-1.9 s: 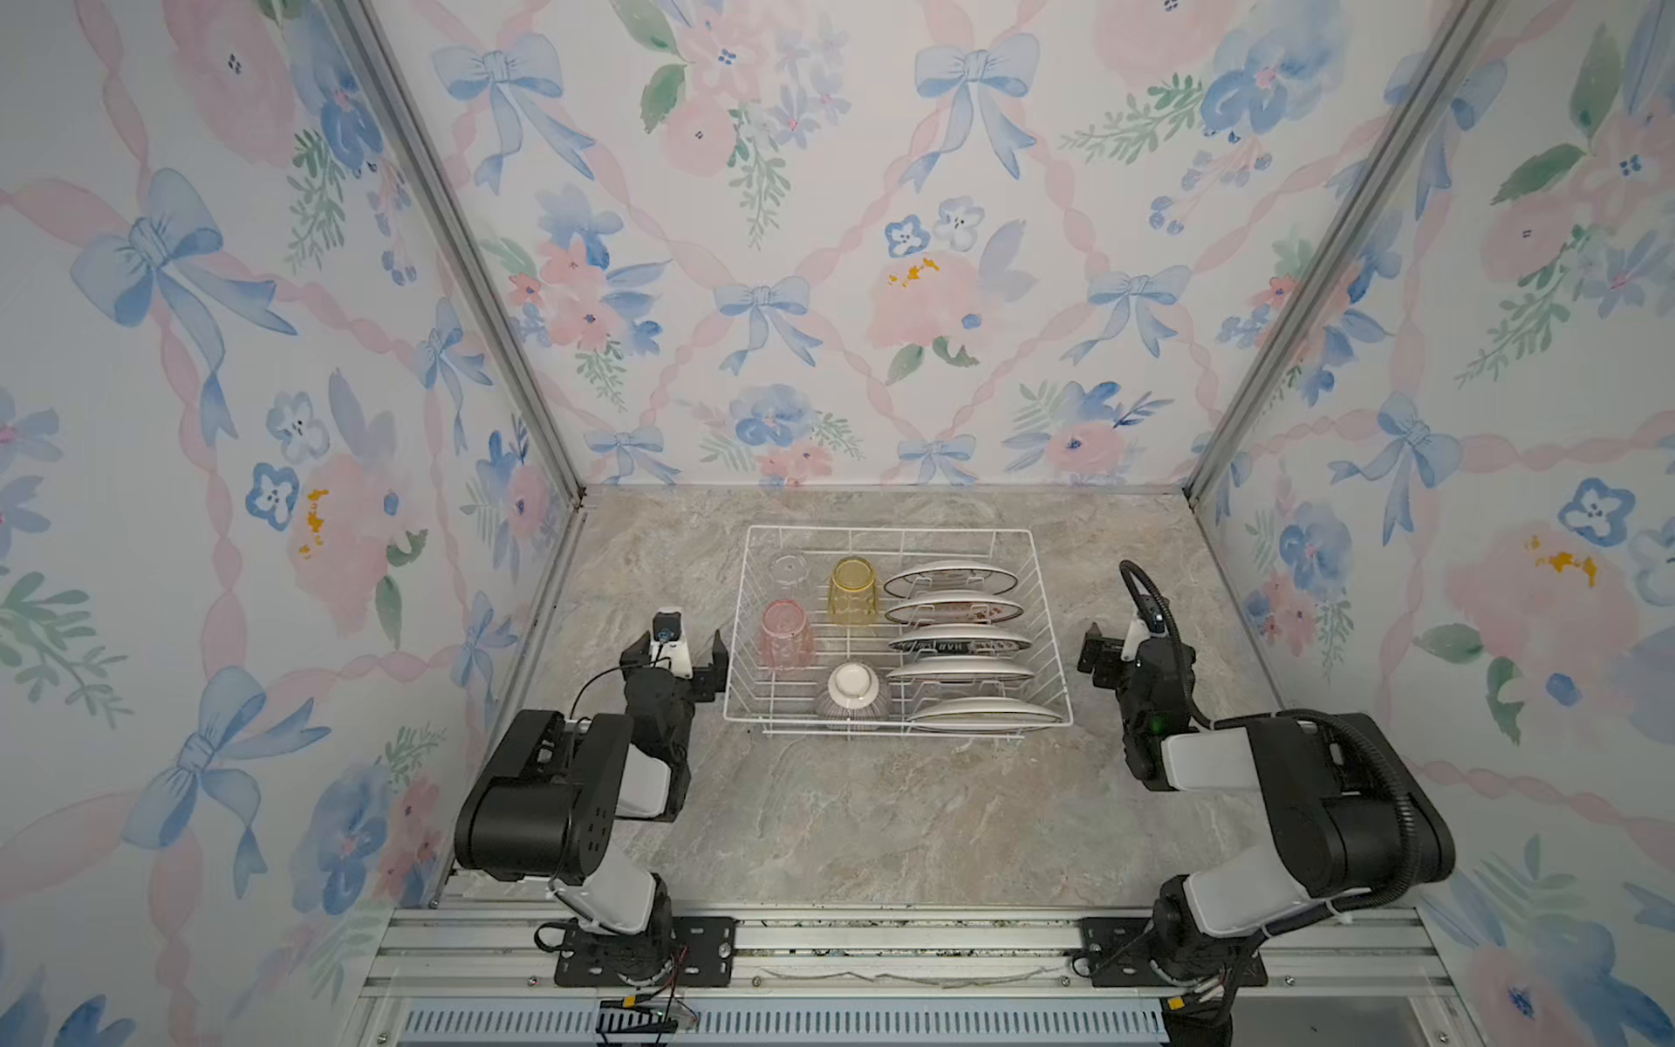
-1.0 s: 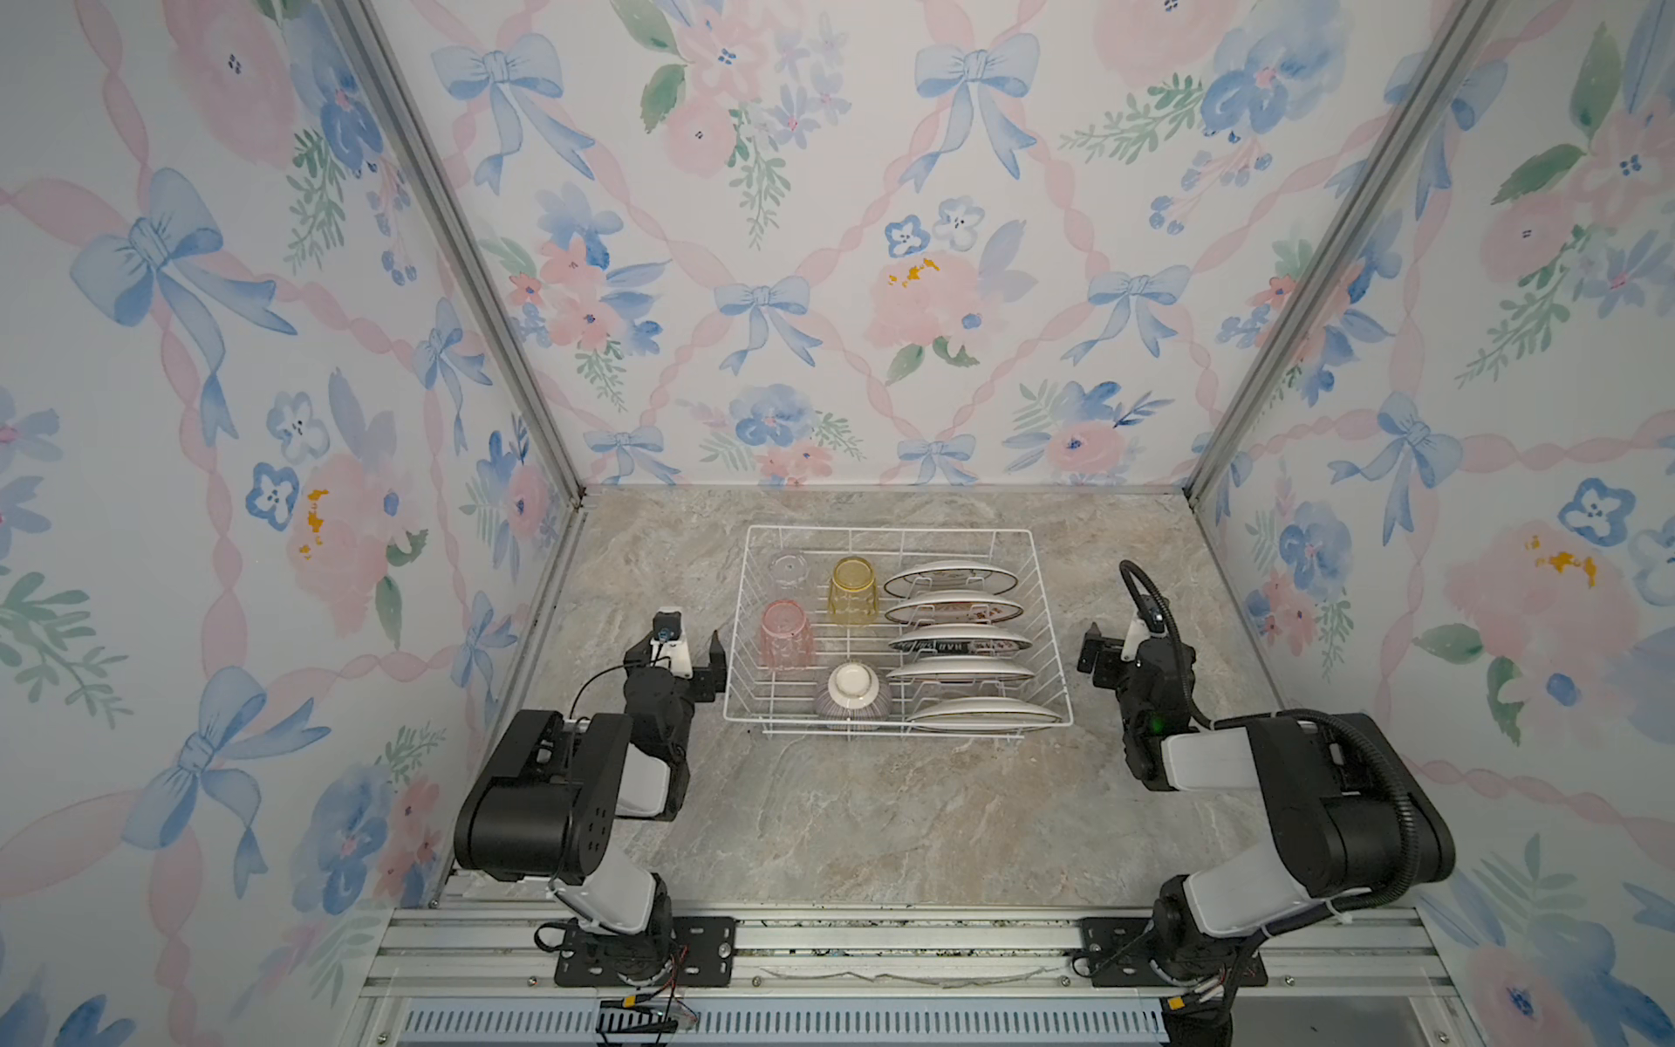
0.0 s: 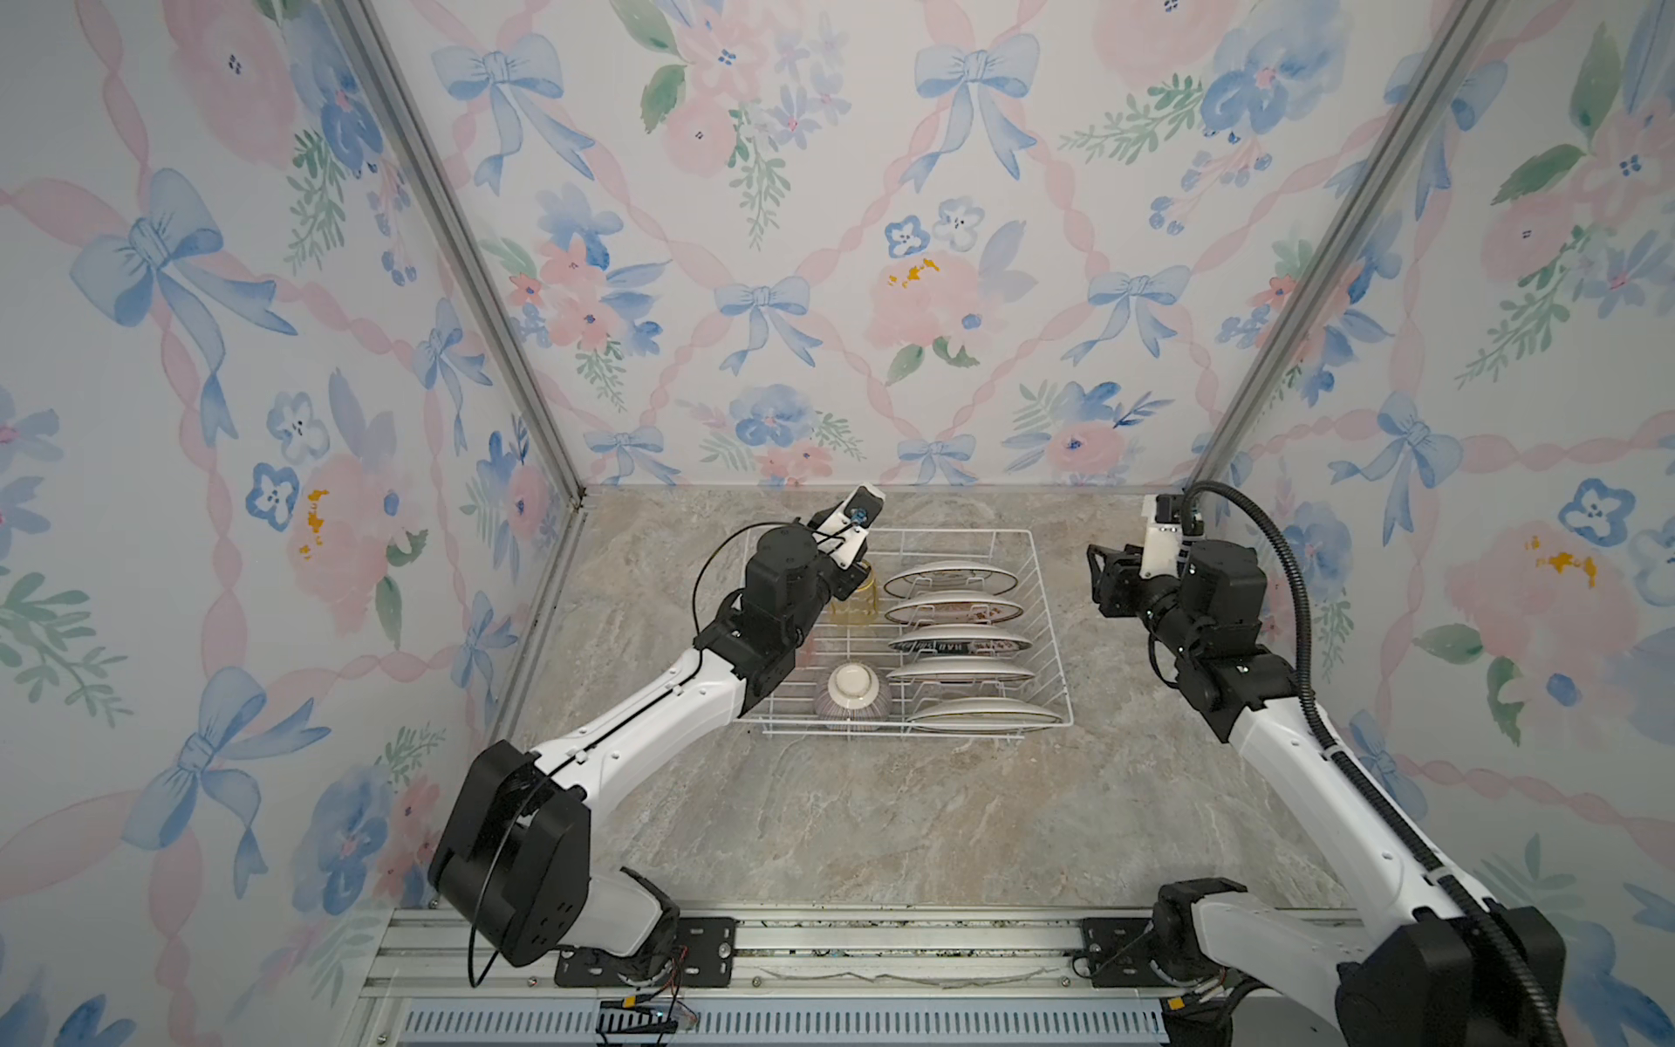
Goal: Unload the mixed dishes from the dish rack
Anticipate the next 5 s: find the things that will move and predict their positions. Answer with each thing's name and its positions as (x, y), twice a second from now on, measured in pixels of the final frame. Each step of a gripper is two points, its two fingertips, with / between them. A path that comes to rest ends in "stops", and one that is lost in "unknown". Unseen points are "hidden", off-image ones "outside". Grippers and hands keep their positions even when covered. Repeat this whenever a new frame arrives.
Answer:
white plate with thin dark rim: (950, 581) (950, 581) (950, 581) (950, 581) (952, 578) (953, 575) (955, 565) (949, 527) (901, 540) (861, 560) (861, 558)
robot's left gripper: (840, 504)/(859, 518) (913, 525)/(926, 549) (938, 568)/(944, 587) (941, 564)/(943, 573) (945, 547)/(946, 551) (941, 540)/(942, 542) (929, 531)/(930, 534) (919, 489)/(921, 492) (909, 455)/(911, 458) (902, 453)/(905, 455) (857, 471)/(869, 480)
robot's right gripper: (1092, 548)/(1126, 548) (1077, 558)/(1109, 556) (1072, 556)/(1102, 554) (1074, 553)/(1104, 551) (1073, 556)/(1104, 554) (1074, 555)/(1104, 554) (1065, 555)/(1094, 554) (1064, 552)/(1091, 551) (1069, 548)/(1087, 548) (1051, 554)/(1068, 553) (1010, 521)/(1027, 520)

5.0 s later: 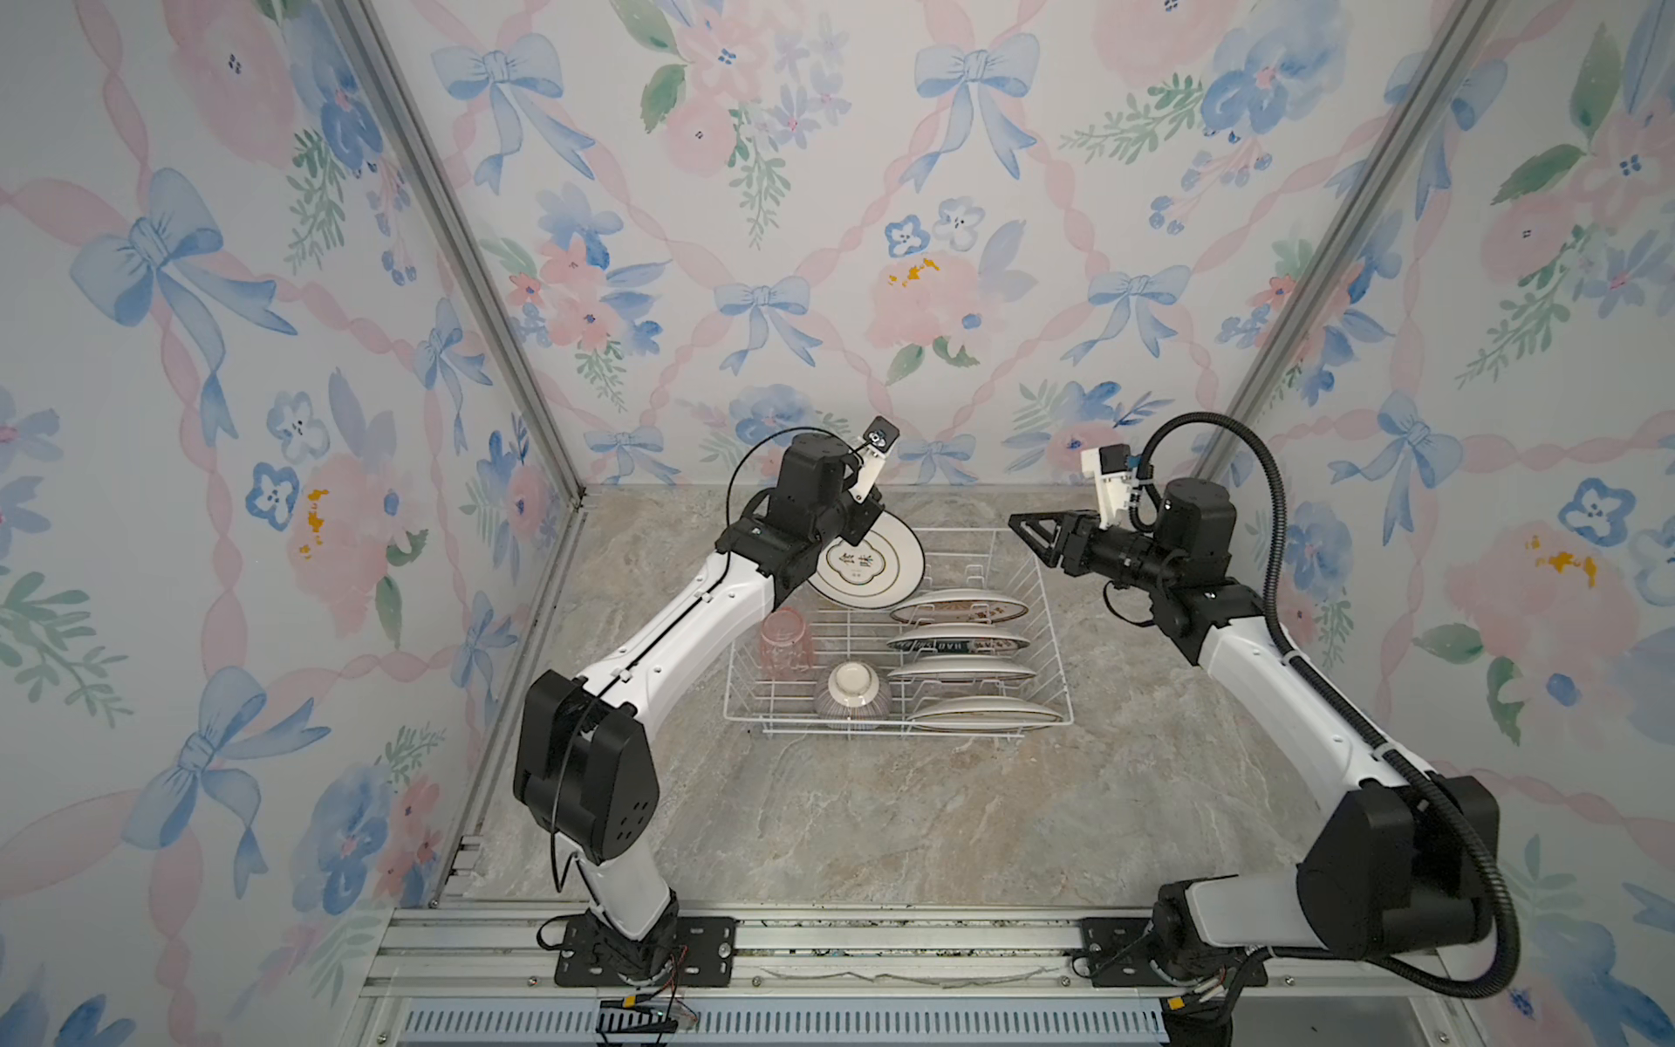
white plate with thin dark rim: (861, 558) (858, 555) (858, 555) (858, 555) (858, 551) (860, 543) (875, 515) (906, 511) (924, 515) (929, 507) (1004, 539)
robot's left gripper: (857, 471)/(869, 480) (774, 500)/(792, 502) (792, 538)/(807, 537) (789, 548)/(806, 547) (804, 544)/(806, 544) (806, 539)/(808, 539) (813, 512)/(815, 511) (845, 505)/(847, 505) (861, 511)/(863, 511) (860, 518)/(896, 519) (857, 528)/(914, 555)
robot's right gripper: (1010, 521)/(1027, 520) (978, 517)/(991, 520) (977, 524)/(990, 527) (977, 523)/(990, 526) (978, 523)/(989, 526) (977, 522)/(988, 524) (969, 525)/(979, 527) (951, 529)/(960, 531) (962, 523)/(964, 524) (969, 519)/(970, 519) (1143, 515)/(1145, 517)

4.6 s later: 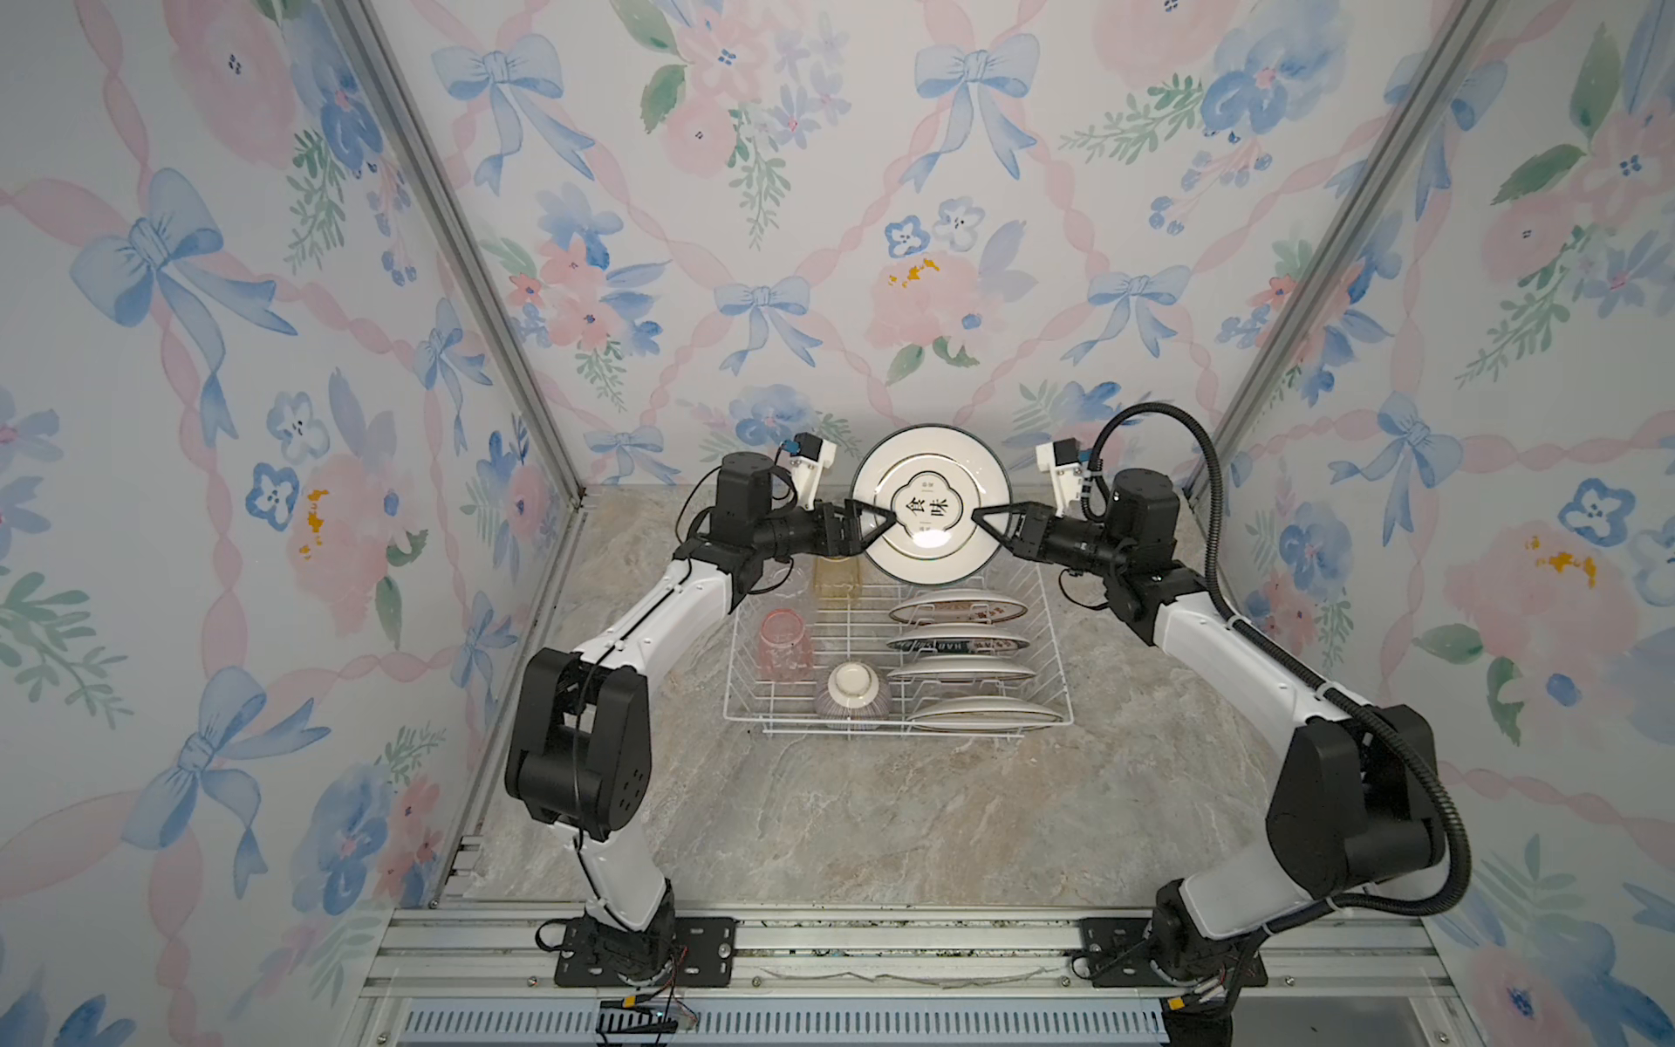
white plate with thin dark rim: (929, 505) (1016, 544) (1103, 584) (1107, 615) stops
robot's left gripper: (855, 516)/(893, 518) (852, 538)/(909, 566) (829, 538)/(889, 567) (785, 542)/(847, 559) (791, 544)/(853, 561) (799, 550)/(858, 569) (864, 560)/(909, 605) (903, 557)/(933, 602) (926, 567)/(949, 611) (936, 576)/(948, 604) (943, 576)/(944, 580)
robot's right gripper: (976, 513)/(978, 513) (1165, 532)/(1167, 534) (1157, 608)/(1159, 610) (1139, 636)/(1140, 638) (1132, 644)/(1139, 655) (1138, 646)/(1156, 670) (1180, 616)/(1204, 642) (1154, 592)/(1180, 614) (1158, 586)/(1184, 608) (1157, 580)/(1183, 602) (1157, 573)/(1182, 593)

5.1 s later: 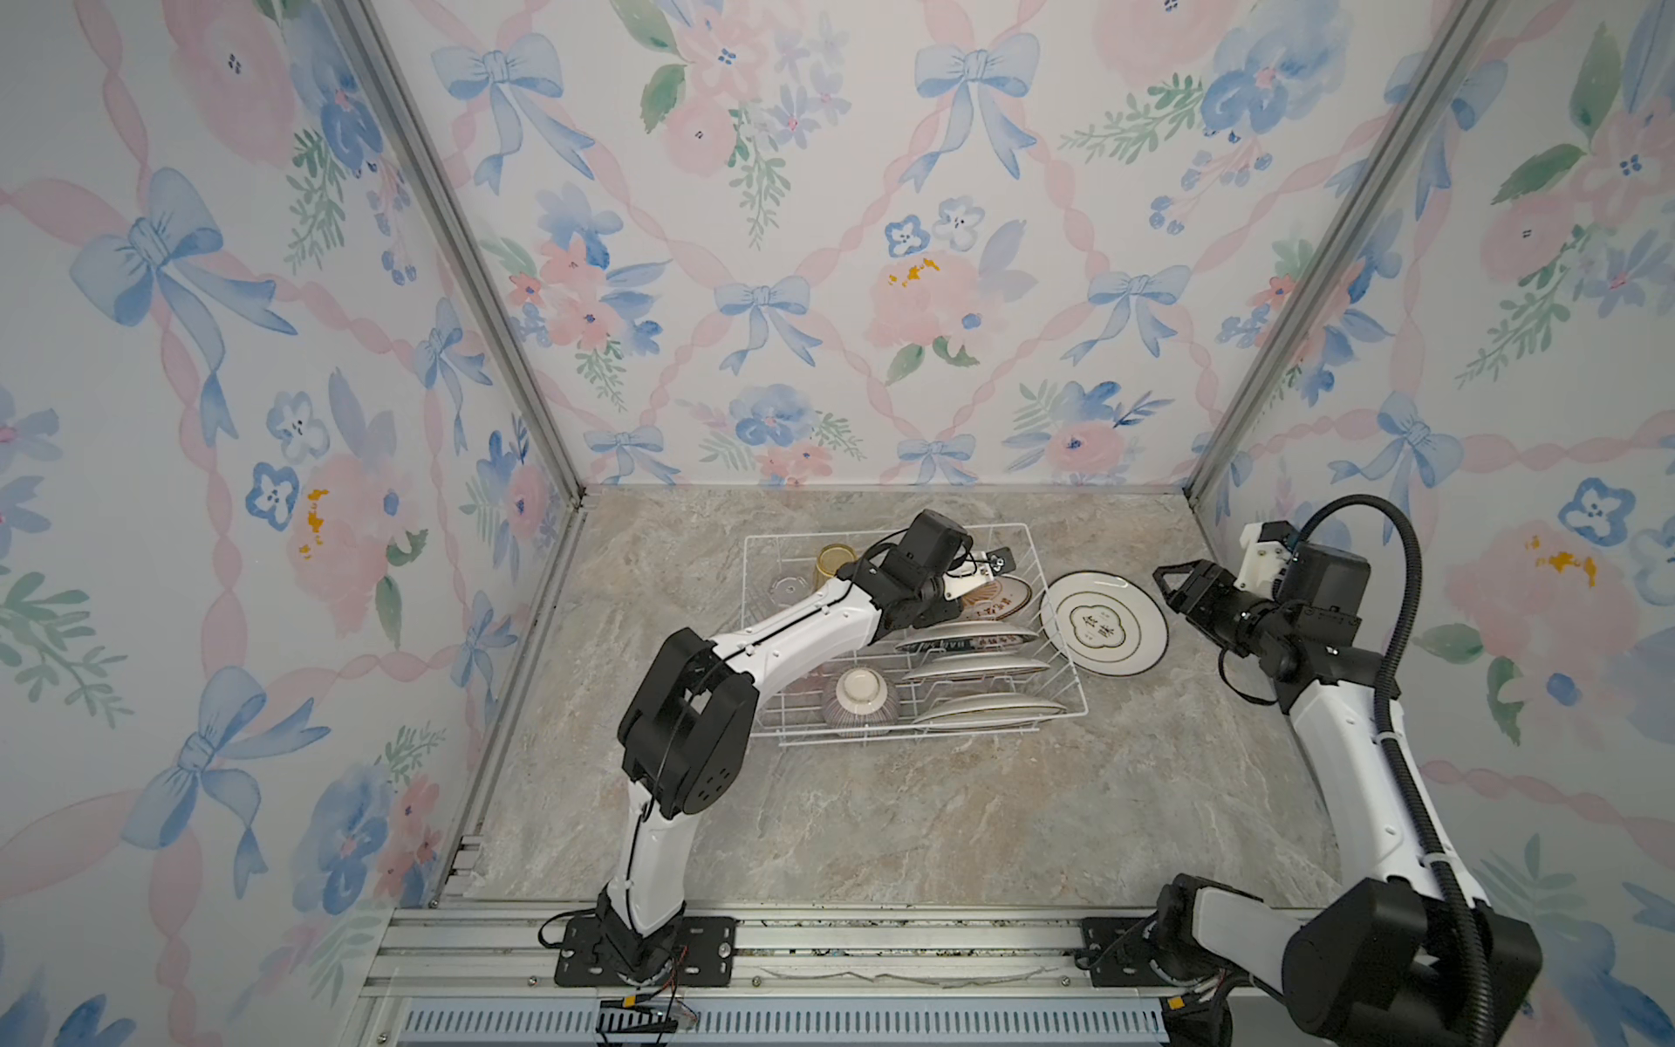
plate with orange sunburst pattern: (963, 602) (968, 587) (969, 561) (963, 508) (970, 482) (992, 493) (994, 499) (993, 504) (1057, 494) (1197, 559) (1142, 614)
robot's left gripper: (943, 576)/(945, 580) (941, 574)/(943, 578) (945, 537)/(947, 541) (914, 489)/(917, 492) (924, 472)/(927, 474) (941, 489)/(944, 491) (950, 496)/(952, 497) (941, 484)/(966, 498) (900, 483)/(948, 511) (853, 510)/(911, 539) (848, 505)/(907, 534)
robot's right gripper: (1156, 572)/(1180, 592) (1143, 572)/(1167, 590) (1128, 570)/(1151, 587) (1097, 559)/(1116, 567) (1057, 554)/(1073, 551) (1040, 535)/(1051, 531) (1036, 517)/(1040, 516) (1029, 521)/(1030, 521) (1099, 512)/(1101, 513) (1224, 588)/(1225, 591) (1165, 641)/(1166, 643)

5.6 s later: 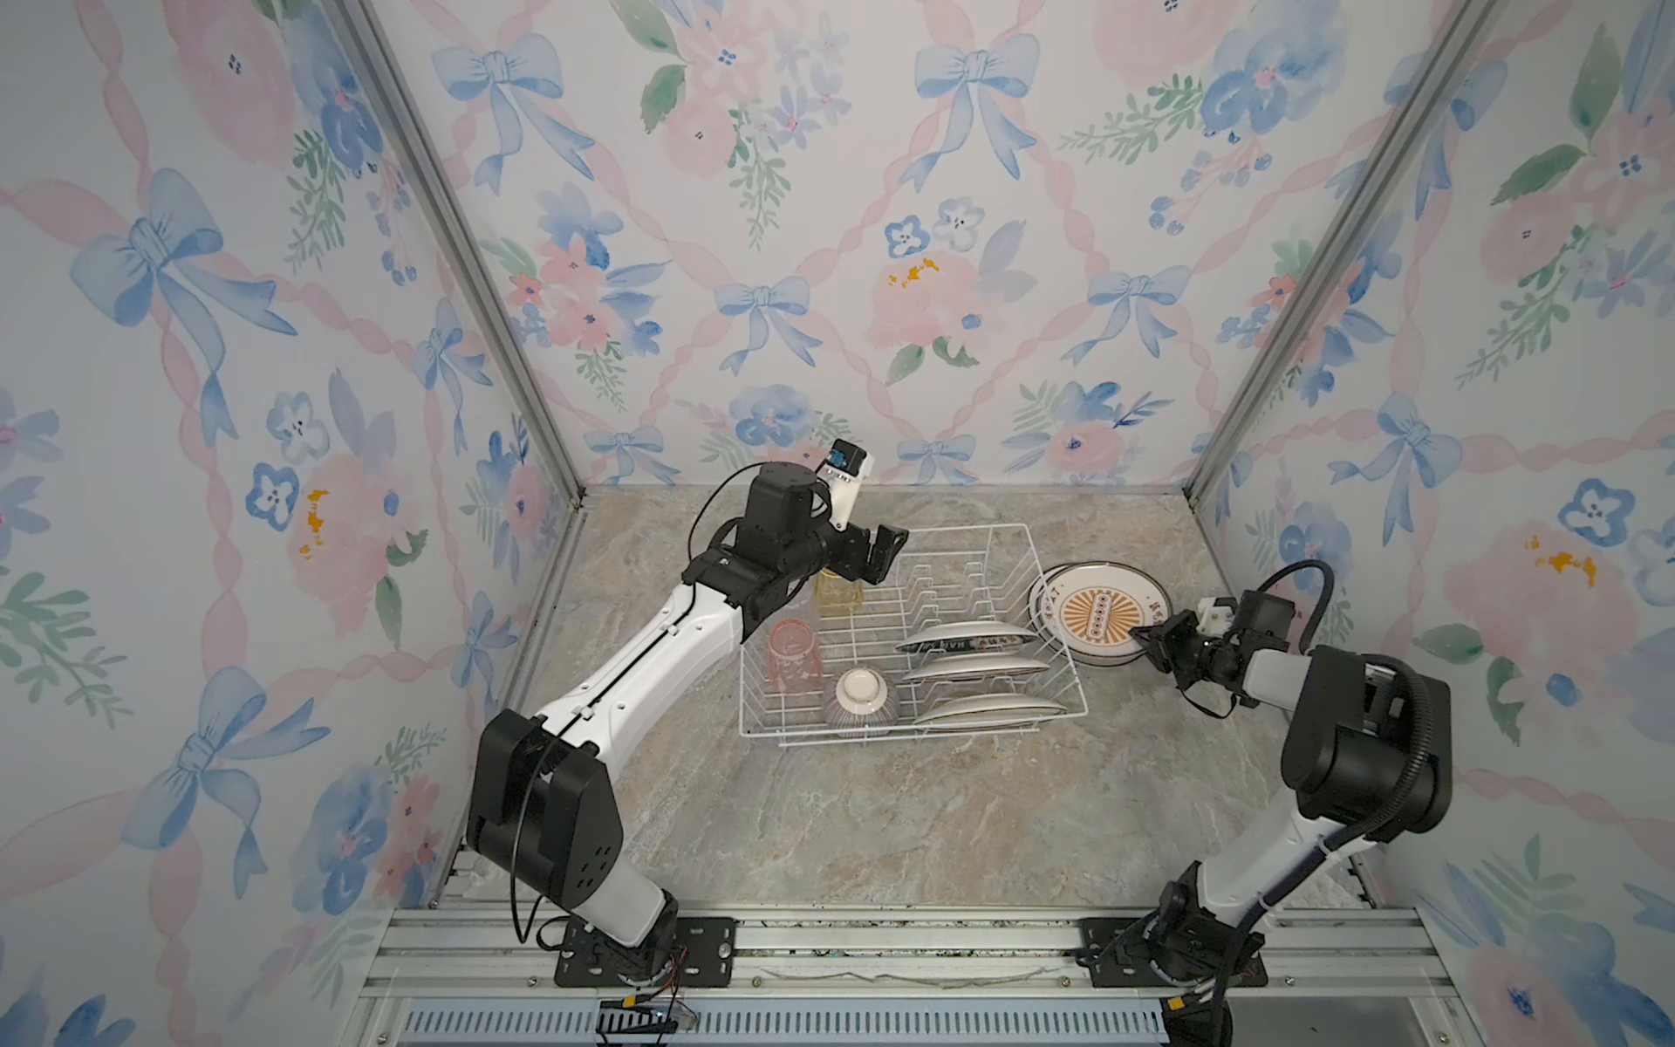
robot's left gripper: (846, 507)/(905, 535) (847, 508)/(905, 536) (848, 511)/(906, 538) (850, 514)/(907, 542) (856, 523)/(911, 553) (904, 594)/(949, 649) (890, 590)/(930, 647) (906, 593)/(938, 646) (914, 590)/(944, 648) (924, 592)/(949, 646) (929, 597)/(948, 641)
robot's right gripper: (1131, 632)/(1132, 634) (1122, 625)/(1123, 628) (1115, 622)/(1120, 632) (1121, 629)/(1136, 650) (1133, 637)/(1153, 658) (1145, 612)/(1167, 629) (1133, 596)/(1157, 611) stops

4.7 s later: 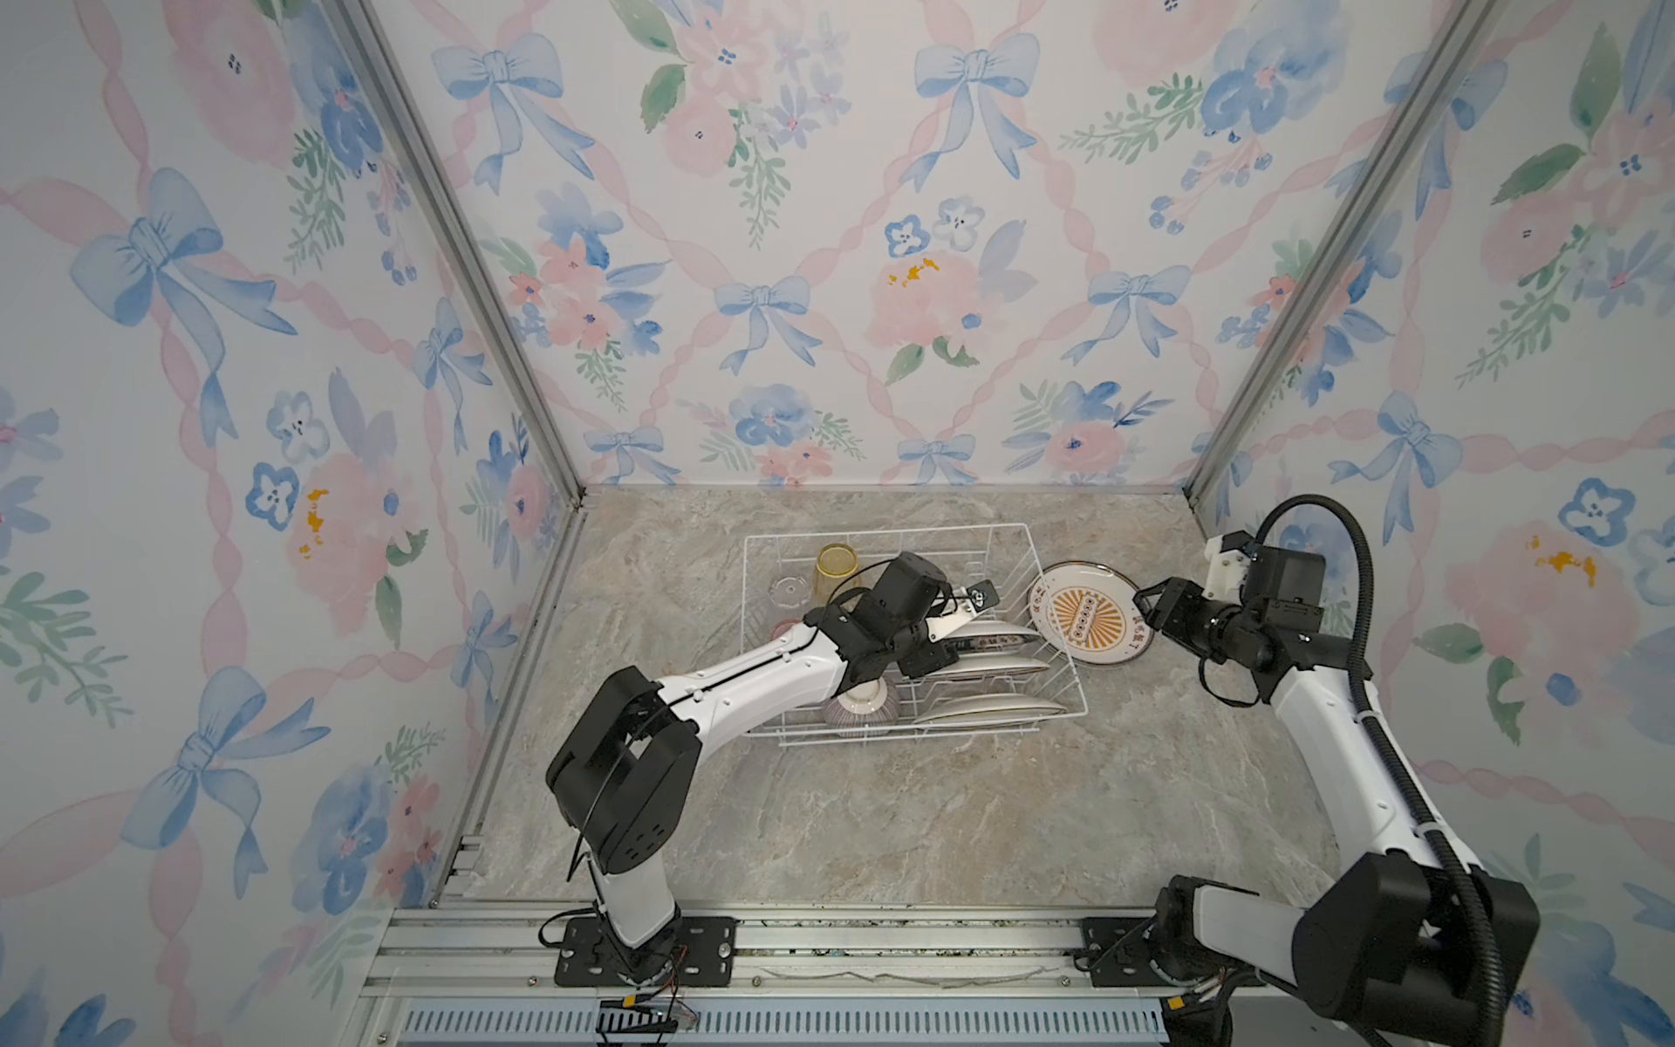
plate with green lettered rim: (968, 639) (968, 636) (968, 628) (968, 626) (981, 589) (996, 570) (1011, 551) (1026, 531) (1028, 525) (1080, 541) (1144, 562)
robot's left gripper: (927, 595)/(949, 645) (933, 598)/(948, 632) (940, 605)/(941, 609) (938, 600)/(940, 604) (948, 561)/(949, 565) (926, 505)/(928, 508) (957, 506)/(959, 507) (973, 522)/(975, 523) (980, 516)/(987, 520) (951, 505)/(989, 528) (869, 528)/(926, 563)
robot's right gripper: (1136, 597)/(1160, 612) (1136, 596)/(1160, 611) (1135, 597)/(1159, 612) (1128, 594)/(1152, 608) (1116, 575)/(1137, 586) (1096, 564)/(1109, 567) (1074, 559)/(1085, 556) (1064, 546)/(1069, 544) (1064, 535)/(1066, 534) (1073, 537)/(1074, 537) (1196, 568)/(1198, 571)

